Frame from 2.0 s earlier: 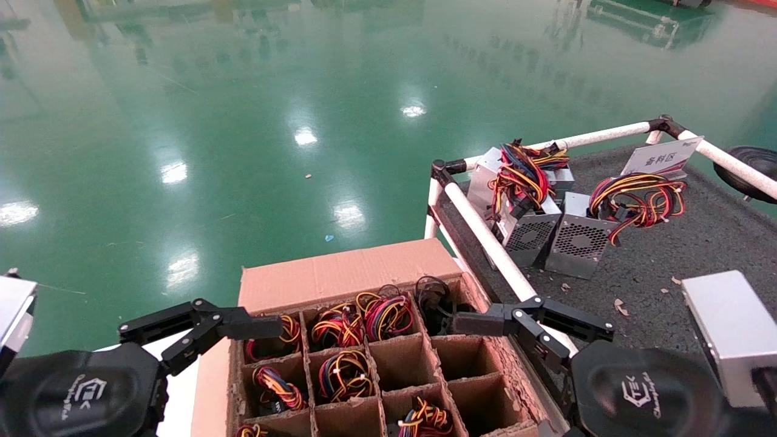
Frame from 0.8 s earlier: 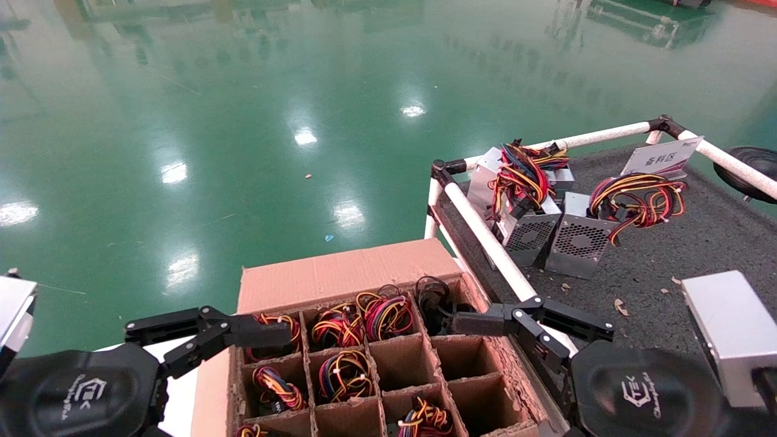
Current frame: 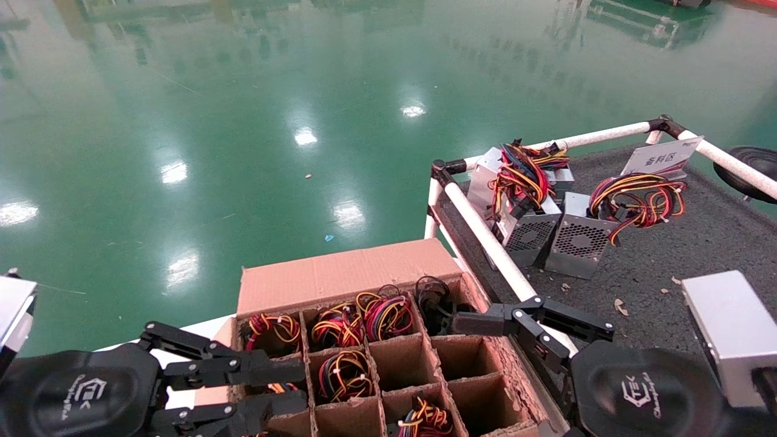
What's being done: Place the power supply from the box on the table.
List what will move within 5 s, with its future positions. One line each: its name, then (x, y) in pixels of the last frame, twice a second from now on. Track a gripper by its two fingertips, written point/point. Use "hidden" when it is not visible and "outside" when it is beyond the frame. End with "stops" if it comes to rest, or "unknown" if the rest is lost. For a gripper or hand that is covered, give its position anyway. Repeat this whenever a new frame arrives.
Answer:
silver power supply with black cables: (447, 317) (447, 317) (447, 317) (447, 317) (447, 317) (447, 317) (447, 317) (449, 316) (451, 316) (457, 289) (496, 213)
robot's left gripper: (237, 409)/(240, 372) (240, 394)/(240, 385) (240, 394)/(240, 385) (237, 409)/(240, 372) outside/(232, 351) outside/(223, 340) stops
robot's right gripper: outside/(456, 355) outside/(455, 355) outside/(438, 352) (436, 375)/(454, 320) (432, 338)/(452, 294) (421, 317)/(443, 279) (421, 317)/(440, 286) (420, 315)/(430, 298) (422, 300)/(425, 296) (434, 234)/(435, 232) (523, 74)/(524, 74)

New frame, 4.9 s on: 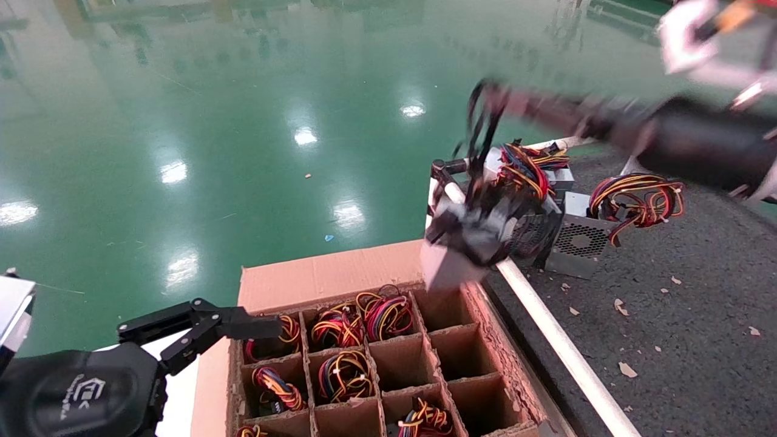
silver power supply with black cables: (466, 235) (614, 125) (656, 202) (614, 238) (579, 257) (555, 250) (554, 252) stops
robot's right gripper: (493, 112)/(494, 111) outside outside (684, 63)/(685, 63) (620, 99)/(621, 99) (595, 111)/(596, 111) (584, 129)/(586, 129) (565, 152)/(566, 152) (585, 169)/(586, 169) (589, 176)/(591, 176) (588, 171)/(597, 171)

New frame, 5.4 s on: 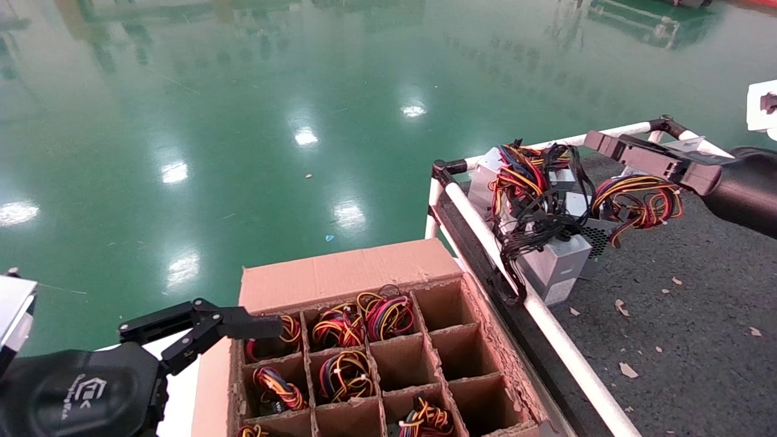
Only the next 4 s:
robot's right gripper: (587, 154)/(606, 153) (563, 165)/(589, 156) (529, 203)/(554, 178) (492, 278)/(511, 227) (459, 421)/(466, 322) outside/(451, 370) outside/(455, 359) outside/(456, 356) outside/(456, 355)

